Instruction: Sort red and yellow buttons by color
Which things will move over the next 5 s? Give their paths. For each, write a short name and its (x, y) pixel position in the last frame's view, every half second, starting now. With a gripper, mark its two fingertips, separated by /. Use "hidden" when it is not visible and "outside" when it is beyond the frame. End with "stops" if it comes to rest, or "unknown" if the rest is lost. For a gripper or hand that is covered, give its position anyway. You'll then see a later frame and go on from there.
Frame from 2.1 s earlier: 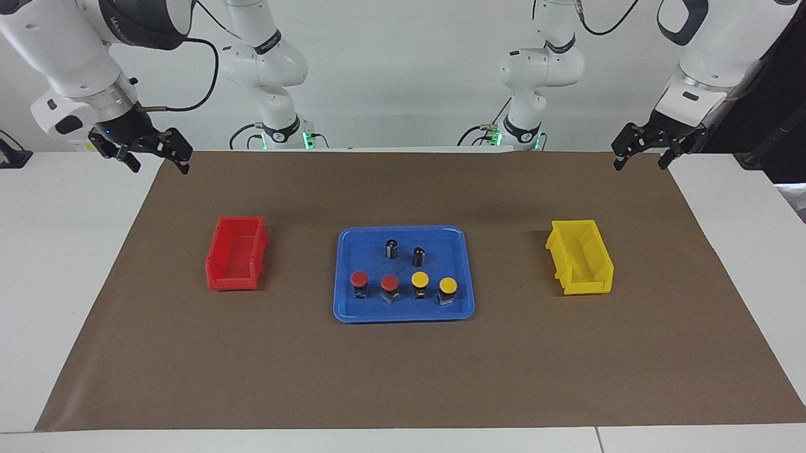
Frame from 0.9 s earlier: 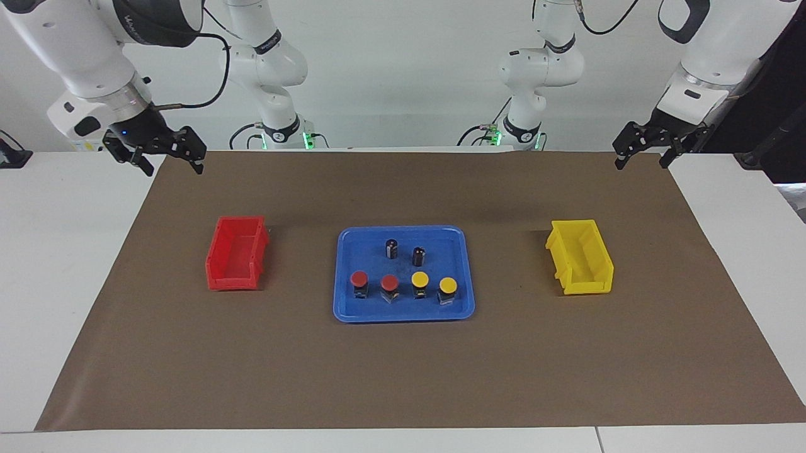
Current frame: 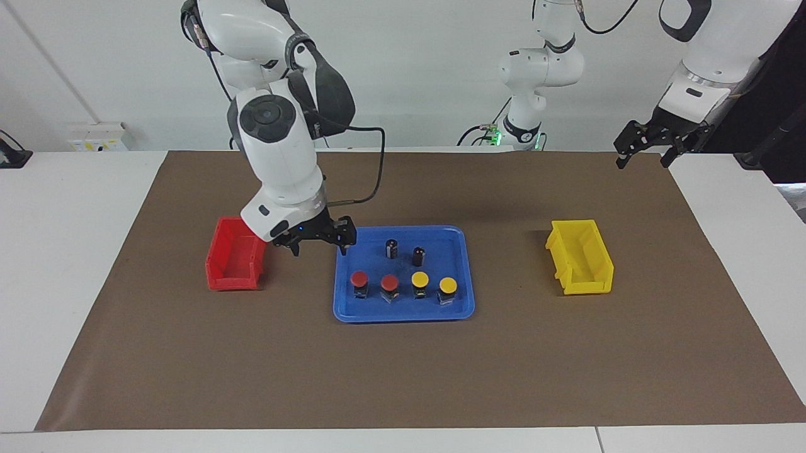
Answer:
red button: (360, 284) (360, 284) (360, 284) (359, 284) (341, 274) (286, 246) (230, 235) (230, 236) (233, 238) (238, 237) (240, 235)
yellow button: (447, 291) (447, 291) (447, 291) (447, 291) (447, 291) (447, 291) (447, 291) (448, 291) (463, 282) (528, 245) (592, 227)
robot's left gripper: (623, 166)/(664, 164) (575, 186)/(614, 181) (516, 215)/(553, 210) (465, 261)/(500, 255) (436, 280)/(471, 274) (437, 290)/(466, 284) (440, 291)/(466, 286) (439, 290)/(461, 286) (448, 285)/(463, 281) (520, 238)/(537, 234) (590, 224)/(607, 223)
robot's right gripper: (298, 254)/(341, 253) (329, 276)/(367, 276) (342, 284)/(374, 283) (349, 285)/(369, 284) (339, 278)/(356, 277) (271, 238)/(290, 235) (221, 237)/(238, 232) (224, 235)/(240, 230) (226, 239)/(242, 234) stops

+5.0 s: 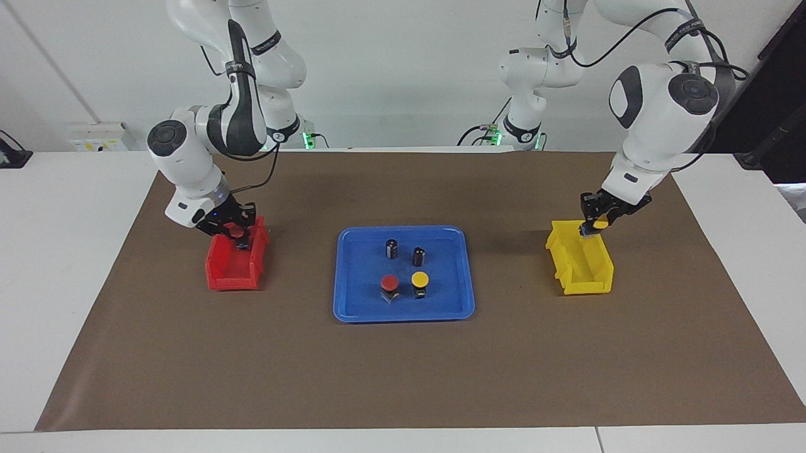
red button: (390, 288) (390, 288) (390, 288) (390, 288) (390, 288) (390, 288) (390, 288) (389, 289) (351, 279) (256, 256) (231, 254)
yellow button: (594, 226) (584, 236) (585, 238) (584, 241) (581, 243) stops
robot's left gripper: (591, 224)/(608, 223) (580, 232)/(595, 231) (580, 236)/(595, 235) (581, 238)/(596, 237) (575, 242)/(590, 242) (568, 241)/(595, 241) (564, 234)/(600, 232) (513, 240)/(549, 235) (459, 267)/(495, 262) (409, 279)/(444, 275) (411, 283)/(429, 280)
robot's right gripper: (232, 237)/(247, 234) (230, 237)/(248, 233) (227, 236)/(246, 231) (222, 234)/(243, 228) (292, 238)/(315, 235) (369, 275)/(391, 275) (372, 291)/(402, 289) (374, 289)/(399, 287) (367, 283)/(383, 282) (240, 250)/(259, 247) (223, 257)/(240, 254)

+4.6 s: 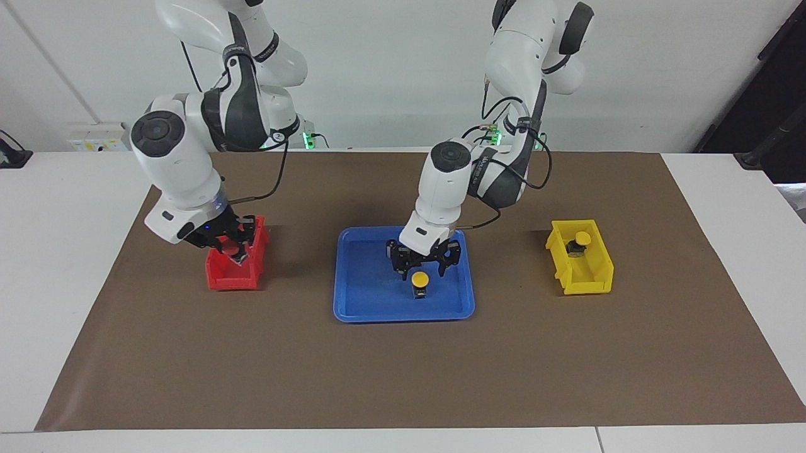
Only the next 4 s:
yellow button: (419, 284) (438, 279) (461, 273) (579, 250) (587, 254) (587, 262) stops
robot's left gripper: (404, 279)/(439, 275) (413, 284)/(428, 281) (451, 271)/(467, 267) (579, 243)/(595, 240) (590, 255)/(605, 253) (581, 259)/(595, 257) (579, 260)/(607, 255) (593, 238)/(629, 234) (605, 192)/(645, 190)
robot's right gripper: (223, 250)/(242, 248) (221, 256)/(238, 253) (218, 256)/(235, 253) (222, 260)/(238, 257) (223, 260)/(239, 258) (219, 262)/(243, 258) (208, 251)/(234, 246) (178, 210)/(224, 203) (169, 174)/(216, 169)

